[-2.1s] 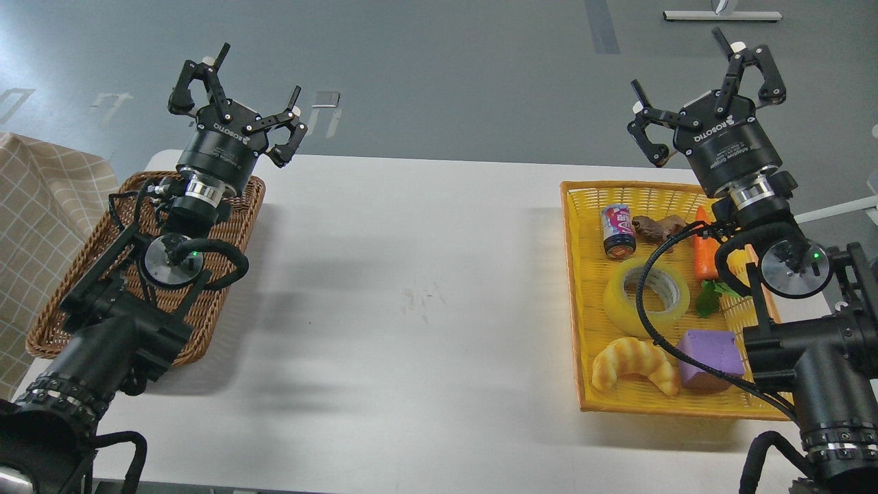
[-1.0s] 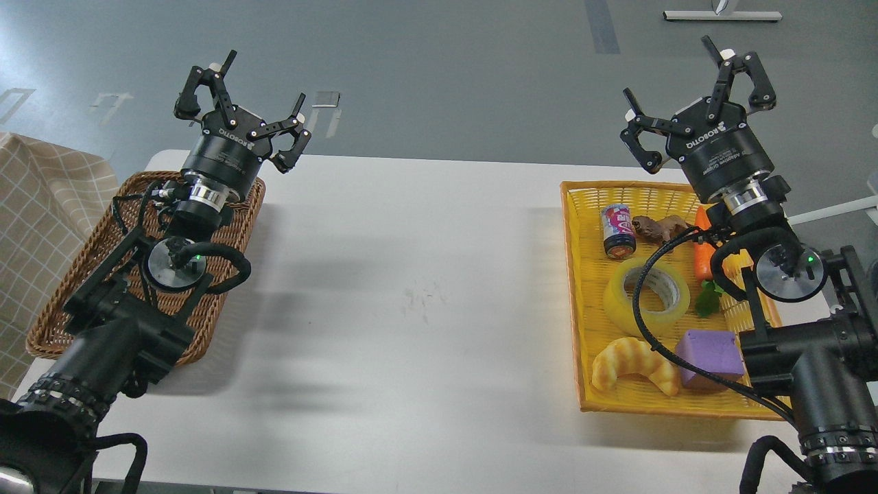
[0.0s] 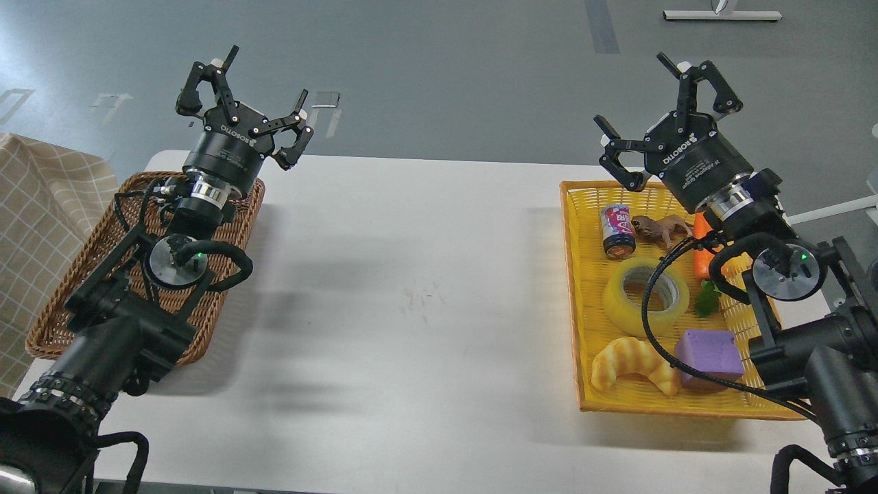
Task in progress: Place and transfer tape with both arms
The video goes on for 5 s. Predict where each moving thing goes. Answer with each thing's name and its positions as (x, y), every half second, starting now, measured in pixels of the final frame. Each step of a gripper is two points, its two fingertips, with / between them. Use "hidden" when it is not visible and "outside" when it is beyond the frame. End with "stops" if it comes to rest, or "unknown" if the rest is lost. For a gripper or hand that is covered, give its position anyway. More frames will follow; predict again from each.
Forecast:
yellow tape roll: (646, 295) (646, 295) (646, 295) (646, 295) (646, 295) (646, 295) (648, 281) (651, 261) (650, 204) (604, 148) (526, 190)
robot's left gripper: (234, 51)/(298, 89) (237, 52)/(301, 91) (234, 48)/(298, 87) (232, 44)/(297, 83) (234, 43)/(299, 82) (233, 43)/(298, 83) (233, 44)/(298, 83) (233, 40)/(298, 79) (232, 34)/(298, 73) (231, 24)/(298, 64) (234, 17)/(301, 58)
robot's right gripper: (662, 56)/(605, 113) (649, 85)/(641, 145) (672, 147)/(705, 181) (667, 225)/(719, 238) (662, 269)/(715, 274) (655, 283)/(696, 286) (661, 293)/(677, 295) (664, 280)/(664, 280) (697, 181)/(697, 181) (605, 135)/(605, 135) (496, 176)/(496, 176)

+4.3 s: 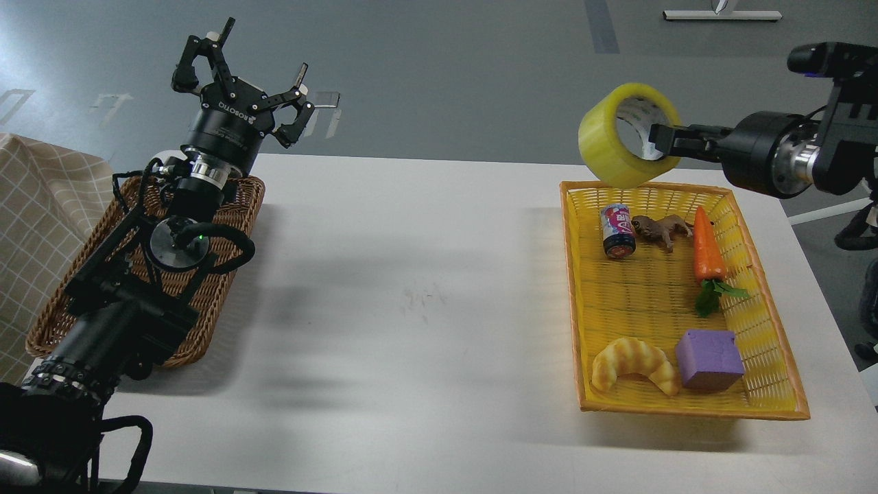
yellow tape roll: (628, 134) (550, 177) (472, 220) (436, 248) (436, 263) (436, 273) (443, 284) (449, 294) stops
robot's left gripper: (230, 24)/(298, 64) (233, 18)/(300, 59) (238, 9)/(306, 51) (243, 3)/(312, 46) outside/(314, 41) (256, 2)/(325, 44) outside/(327, 38) outside/(326, 38) outside/(329, 40) (254, 3)/(323, 47) outside/(311, 43)
robot's right gripper: (649, 135)/(649, 135) (525, 157)/(525, 157) (468, 215)/(468, 215) (468, 243)/(468, 243) (472, 256)/(472, 256) (458, 266)/(458, 266) (465, 281)/(471, 279) (457, 284)/(484, 276) (425, 263)/(476, 250) (469, 186)/(522, 185) (566, 36)/(598, 74)

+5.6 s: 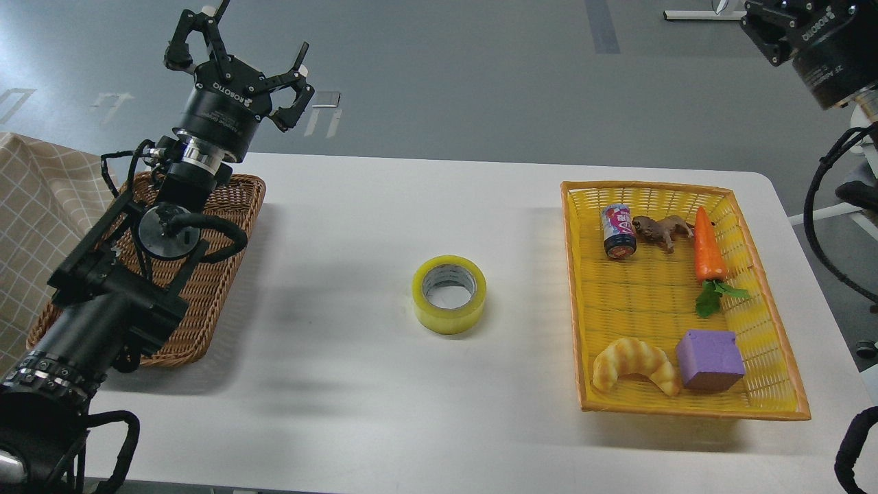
robot's left gripper: outside/(298, 43) (225, 1)/(295, 47) (253, 6)/(314, 59) outside/(320, 54) outside/(348, 41) (466, 180)/(429, 171) (463, 238)/(425, 208) (458, 257)/(420, 228) (455, 279)/(416, 250) (445, 283)/(419, 263) (434, 276)/(434, 276)
robot's right gripper: outside outside/(770, 11) outside/(732, 45) (825, 23)/(735, 68) (831, 62)/(744, 100) (828, 75)/(743, 111) (832, 86)/(747, 121) (829, 93)/(746, 127) (828, 95)/(745, 129) (832, 100)/(748, 133) (840, 103)/(755, 134)

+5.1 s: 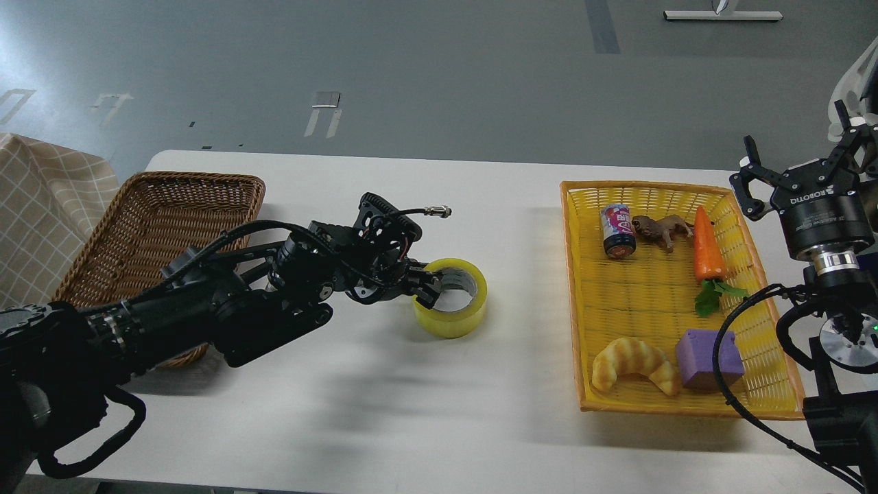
yellow tape roll: (450, 298) (438, 223) (320, 165) (208, 192) (184, 234) (169, 248) (158, 260) (159, 266) (159, 273) stops
robot's left gripper: (436, 273)/(436, 273) (415, 194)/(415, 194) (280, 142)/(280, 142) (183, 177)/(183, 177) (158, 218)/(158, 218) (138, 240)/(138, 240) (132, 249)/(132, 249) (134, 252)/(132, 252) (154, 243)/(104, 242) (181, 22)/(154, 62) outside
robot's right gripper: (842, 103)/(756, 134) (843, 102)/(757, 133) (847, 100)/(760, 131) (848, 100)/(761, 130) (848, 100)/(761, 130) (847, 101)/(760, 131) (848, 101)/(761, 131) (848, 103)/(761, 133) (848, 103)/(761, 133) (846, 102)/(760, 132) (855, 85)/(766, 119)

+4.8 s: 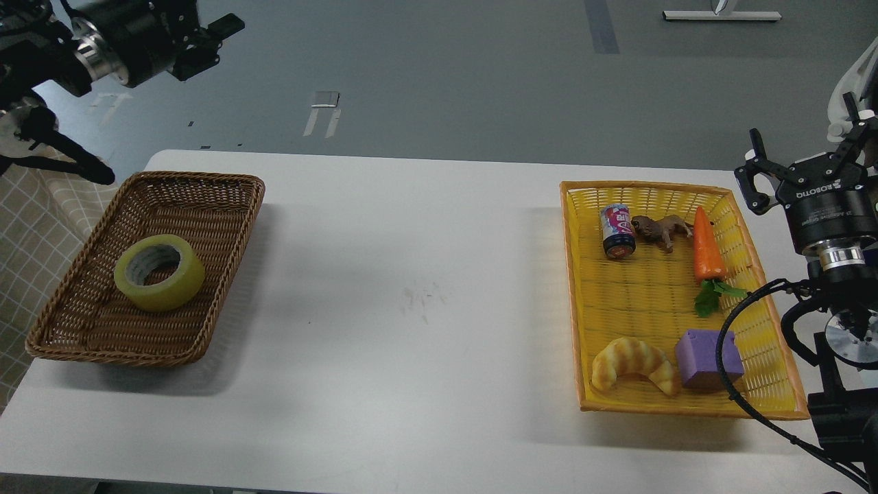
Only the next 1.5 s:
robot's left gripper: outside outside/(336, 12) outside/(336, 50) (281, 12)/(349, 64)
robot's right gripper: (851, 94)/(763, 126) (856, 56)/(764, 93) (790, 22)/(707, 69) (782, 28)/(701, 74)

